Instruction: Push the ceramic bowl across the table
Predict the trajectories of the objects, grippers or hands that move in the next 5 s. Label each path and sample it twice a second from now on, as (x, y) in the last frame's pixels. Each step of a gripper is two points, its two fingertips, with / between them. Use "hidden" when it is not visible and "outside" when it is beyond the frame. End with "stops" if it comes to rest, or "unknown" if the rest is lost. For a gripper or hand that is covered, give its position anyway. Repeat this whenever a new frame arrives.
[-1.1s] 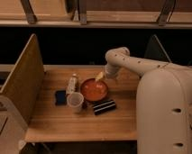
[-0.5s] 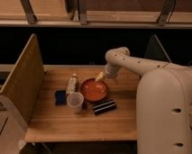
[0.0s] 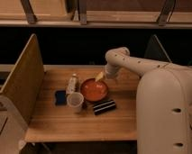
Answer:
orange ceramic bowl: (94, 90) (94, 90) (94, 90) (94, 90) (94, 90) (94, 90) (94, 90) (94, 90) (95, 89) (103, 87) (111, 86)
robot's right gripper: (97, 83)/(114, 83) (99, 83)/(113, 83) (104, 83)/(108, 83) (101, 81)/(102, 81) (87, 82)/(88, 81) (86, 82)/(87, 81) (81, 83)/(82, 82) (78, 85)/(79, 85) (77, 88)/(78, 88) (87, 88)/(87, 87) (100, 85)/(101, 85)

